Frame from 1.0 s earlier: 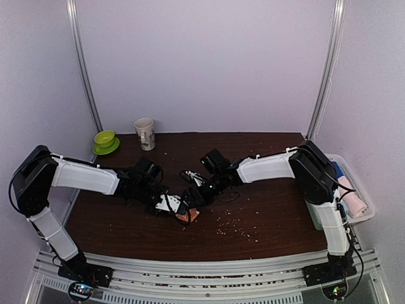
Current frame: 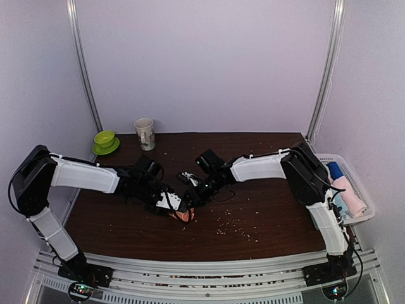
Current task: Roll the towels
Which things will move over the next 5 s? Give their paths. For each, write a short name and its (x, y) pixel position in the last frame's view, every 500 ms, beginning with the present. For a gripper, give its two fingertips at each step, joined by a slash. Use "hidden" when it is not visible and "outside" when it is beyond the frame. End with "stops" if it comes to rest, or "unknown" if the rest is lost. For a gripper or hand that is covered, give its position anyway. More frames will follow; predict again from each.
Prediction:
orange patterned towel: (180, 208) (181, 199) (227, 158) (285, 145) (344, 140) (349, 152) (338, 163) (331, 167) stops
robot's left gripper: (177, 200)/(172, 212) (159, 162)/(157, 189) (150, 169)/(151, 196) (143, 178)/(144, 205) (141, 179)/(143, 206) (140, 184)/(142, 212) (139, 181)/(142, 210) (139, 185)/(142, 213) stops
robot's right gripper: (180, 209)/(181, 209) (186, 198)/(188, 198) (224, 156)/(226, 156) (306, 138)/(308, 138) (348, 139)/(351, 138) (353, 147)/(356, 146) (337, 159)/(339, 157) (327, 167)/(329, 166) (329, 171)/(333, 171) (328, 171)/(340, 170) (331, 167)/(343, 167)

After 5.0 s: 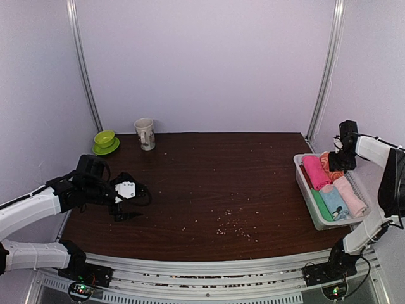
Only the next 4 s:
robot's left gripper: (140, 185)/(142, 214) (140, 186)/(142, 214) (140, 186)/(142, 214) (141, 187)/(142, 215) (141, 187)/(142, 215) (141, 188)/(142, 216) (137, 184)/(140, 211) (116, 160)/(128, 181) (94, 150)/(110, 168)
robot's right gripper: (331, 167)/(343, 167) (339, 166)/(342, 166) (339, 171)/(345, 171) (340, 163)/(350, 162) (337, 150)/(347, 151) (330, 161)/(340, 162) (326, 144)/(347, 145) (292, 121)/(317, 123) (297, 157)/(319, 155)

